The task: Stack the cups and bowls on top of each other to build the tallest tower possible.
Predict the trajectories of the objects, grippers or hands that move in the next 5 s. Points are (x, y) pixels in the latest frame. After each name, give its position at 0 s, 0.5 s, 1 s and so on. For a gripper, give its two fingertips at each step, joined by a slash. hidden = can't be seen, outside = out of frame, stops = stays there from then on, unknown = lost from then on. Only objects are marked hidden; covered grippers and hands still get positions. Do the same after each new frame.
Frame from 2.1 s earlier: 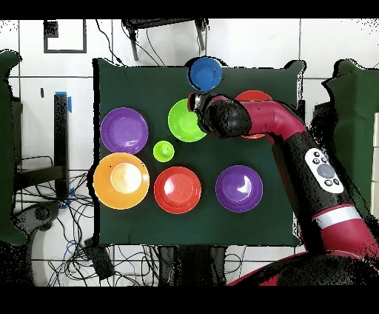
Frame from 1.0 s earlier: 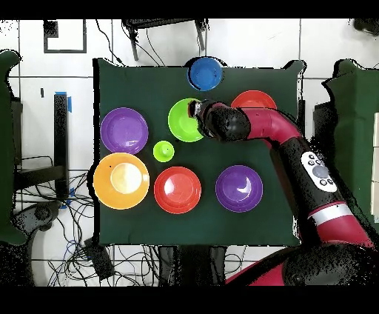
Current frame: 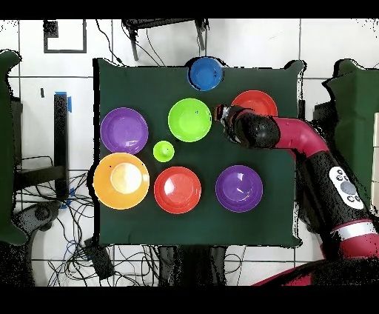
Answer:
gripper: (219, 107)/(229, 109) (221, 108)/(231, 110) (217, 111)/(227, 114) (211, 116)/(221, 118) (207, 114)/(217, 116) (200, 114)/(210, 116) (196, 120)/(206, 122) (197, 125)/(207, 127) (197, 125)/(207, 127) (205, 126)/(208, 126) (210, 123)/(210, 123)

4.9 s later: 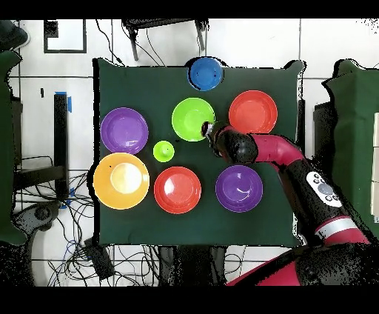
large green bowl: (193, 119) (197, 126) (205, 136) (211, 140) (190, 126) (153, 96) (132, 61) (144, 42) (170, 39) (183, 37) (183, 35)
gripper: (210, 123)/(210, 123) (212, 124)/(212, 124) (225, 138)/(225, 138) (233, 146)/(233, 146) (216, 132)/(216, 132) (177, 102)/(177, 102) (153, 61)/(153, 61) (167, 45)/(167, 45) (194, 45)/(194, 45) (206, 40)/(206, 40) (205, 38)/(205, 38)

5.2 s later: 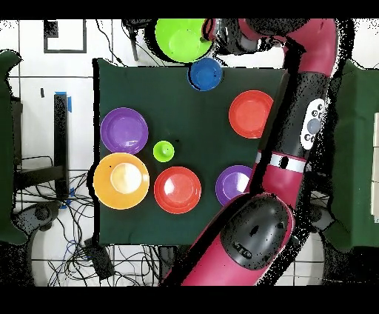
large green bowl: (183, 35) (190, 38) (192, 41) (193, 43) (193, 46) (193, 49) (198, 51) (203, 51) (200, 49) (198, 47) (202, 47)
gripper: (205, 39)/(205, 39) (211, 40)/(211, 40) (213, 41)/(213, 41) (213, 43)/(213, 43) (212, 46)/(212, 46) (210, 48)/(210, 48) (214, 51)/(214, 51) (221, 50)/(221, 50) (217, 46)/(217, 46) (213, 45)/(213, 45) (218, 44)/(218, 44)

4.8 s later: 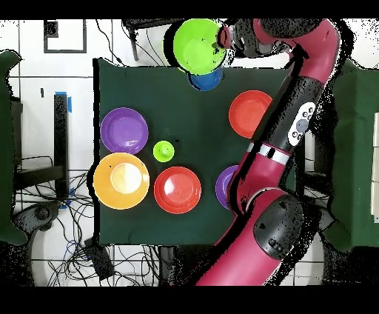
large green bowl: (200, 47) (207, 47) (209, 49) (213, 52) (218, 58) (214, 64) (210, 63) (208, 64) (204, 63) (204, 62) (207, 60)
gripper: (216, 44)/(216, 44) (223, 44)/(223, 44) (225, 46)/(225, 46) (228, 48)/(228, 48) (233, 54)/(233, 54) (227, 60)/(227, 60) (223, 57)/(223, 57) (222, 58)/(222, 58) (218, 58)/(218, 58) (217, 56)/(217, 56) (222, 55)/(222, 55)

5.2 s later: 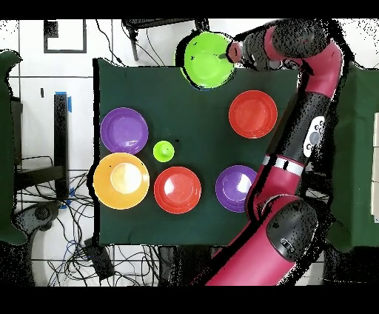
large green bowl: (208, 60) (210, 60) (212, 58) (215, 57) (212, 63) (211, 68) (215, 69) (216, 70) (213, 72) (209, 74) (203, 76)
gripper: (223, 55)/(223, 55) (224, 55)/(224, 55) (226, 53)/(226, 53) (229, 52)/(229, 52) (226, 57)/(226, 57) (226, 61)/(226, 61) (230, 61)/(230, 61) (232, 63)/(232, 63) (229, 64)/(229, 64) (225, 67)/(225, 67) (218, 67)/(218, 67)

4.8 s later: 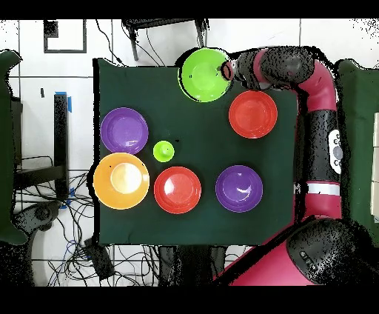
gripper: (220, 67)/(220, 67) (214, 67)/(214, 67) (205, 69)/(215, 66) (208, 63)/(218, 60) (219, 56)/(229, 53) (222, 54)/(232, 52) (218, 52)/(229, 49) (222, 38)/(235, 33) (214, 12)/(228, 7) outside (210, 2)/outside

